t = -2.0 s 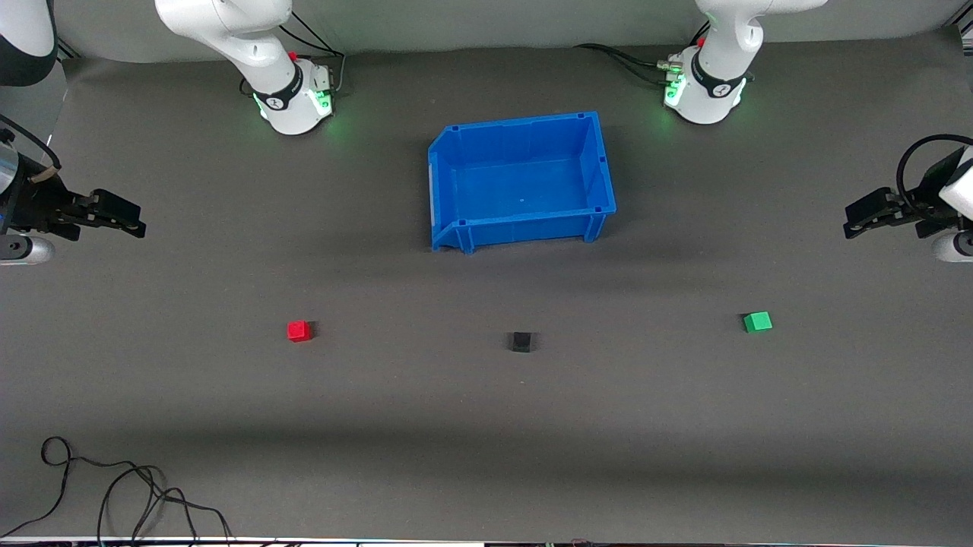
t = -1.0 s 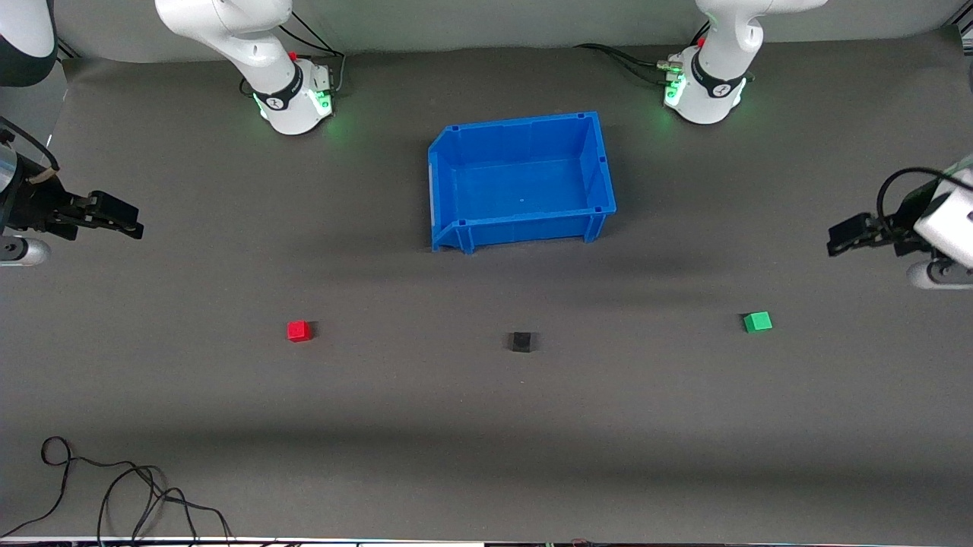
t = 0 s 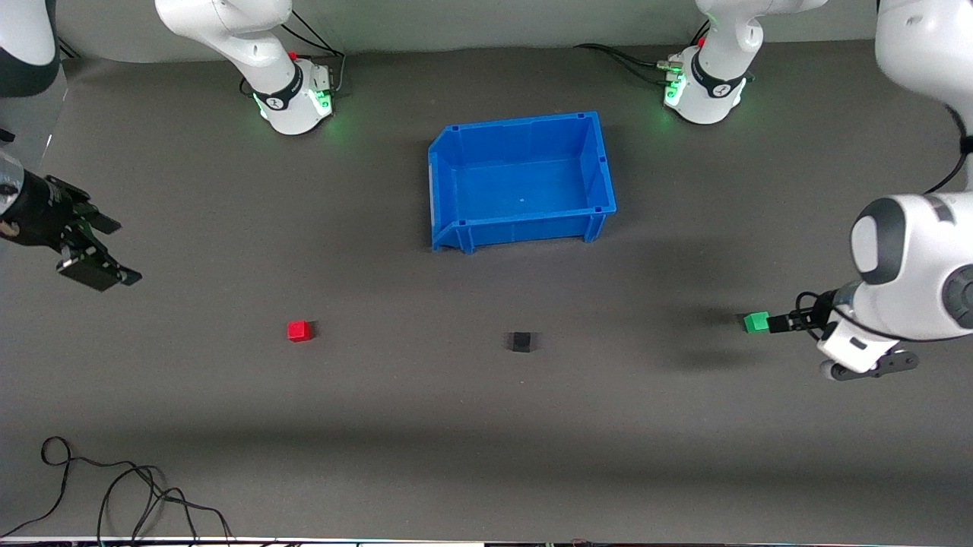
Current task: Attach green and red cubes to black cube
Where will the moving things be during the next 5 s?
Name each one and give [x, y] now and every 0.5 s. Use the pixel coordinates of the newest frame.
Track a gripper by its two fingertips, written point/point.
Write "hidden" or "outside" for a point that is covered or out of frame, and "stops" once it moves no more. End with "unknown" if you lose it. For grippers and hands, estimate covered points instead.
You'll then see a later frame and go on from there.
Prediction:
red cube: [299, 331] [299, 331] [299, 331] [299, 331] [299, 331] [299, 331] [299, 331] [299, 333] [307, 338] [361, 341] [430, 340]
green cube: [757, 322] [757, 322] [757, 322] [757, 322] [757, 322] [759, 323] [762, 330] [753, 338] [724, 338] [677, 339] [618, 346]
robot's left gripper: [776, 323]/[822, 314] [752, 341]/[791, 332] [749, 332]/[782, 324] [744, 331]/[776, 325] [747, 332]/[773, 327] [751, 333]/[768, 330] [763, 340]/[780, 334] [753, 353]/[765, 340] [728, 353]/[737, 337] [687, 348]/[693, 330] [622, 355]/[622, 337]
robot's right gripper: [115, 230]/[136, 277] [186, 275]/[192, 326] [258, 314]/[258, 359] [291, 322]/[291, 362] [295, 322]/[295, 360] [293, 322]/[293, 362] [297, 312]/[300, 351] [296, 325]/[298, 341] [298, 332]/[300, 349] [355, 335]/[356, 353] [441, 329]/[439, 347]

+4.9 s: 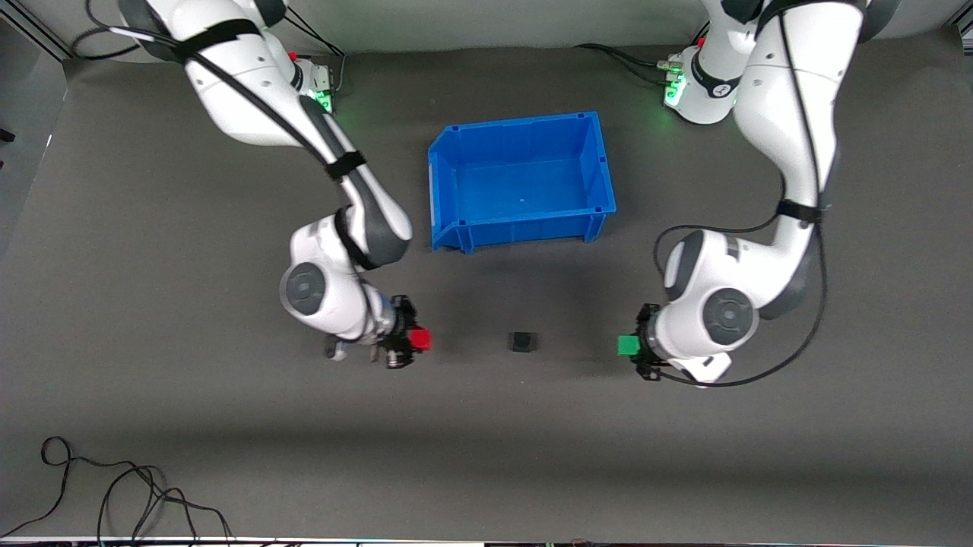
red cube: [420, 340] [459, 337] [497, 334] [499, 337] stops
green cube: [628, 346] [592, 346] [558, 345] [551, 342] [544, 340] stops
robot's left gripper: [635, 357]/[635, 338] [589, 352]/[586, 334] [566, 355]/[564, 339] [559, 355]/[556, 338] [549, 349]/[547, 333] [545, 348]/[543, 331] [545, 350]/[543, 332] [550, 365]/[546, 325] [611, 369]/[615, 325] [695, 339]/[723, 300] [773, 305]/[818, 282]
robot's right gripper: [418, 332]/[417, 351] [474, 324]/[472, 342] [495, 328]/[493, 345] [500, 332]/[498, 349] [500, 335]/[498, 352] [502, 336]/[500, 353] [502, 336]/[501, 352] [505, 326]/[503, 363] [479, 321]/[482, 363] [390, 297]/[410, 341] [286, 264]/[322, 298]

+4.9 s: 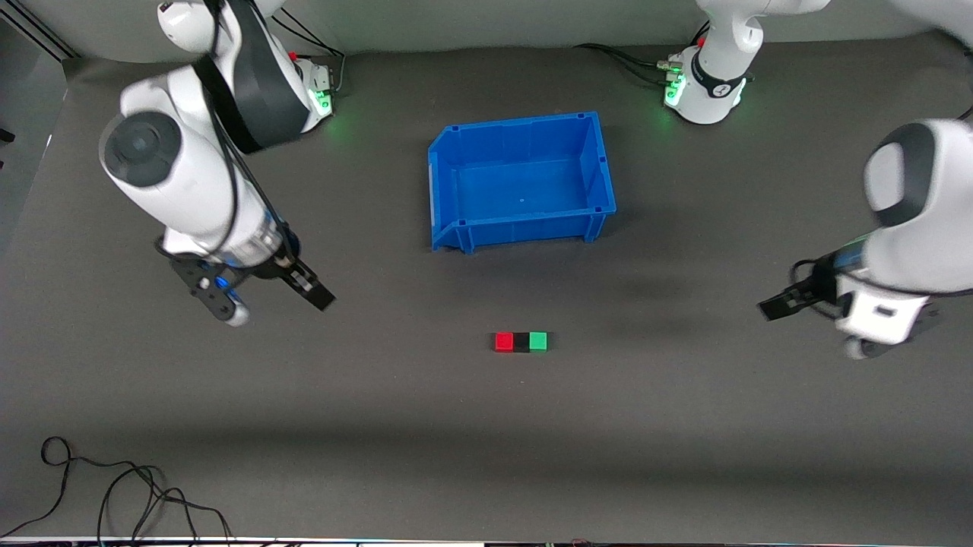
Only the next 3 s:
robot's left gripper: [761, 310]/[805, 285] [812, 283]/[868, 274] [850, 251]/[913, 247] [858, 243]/[924, 239] [852, 245]/[918, 241] stops
robot's right gripper: [296, 267]/[330, 303] [187, 253]/[235, 273] [95, 247]/[152, 254] [74, 248]/[135, 248] [65, 245]/[124, 247] [73, 240]/[132, 241] [78, 236]/[136, 236]

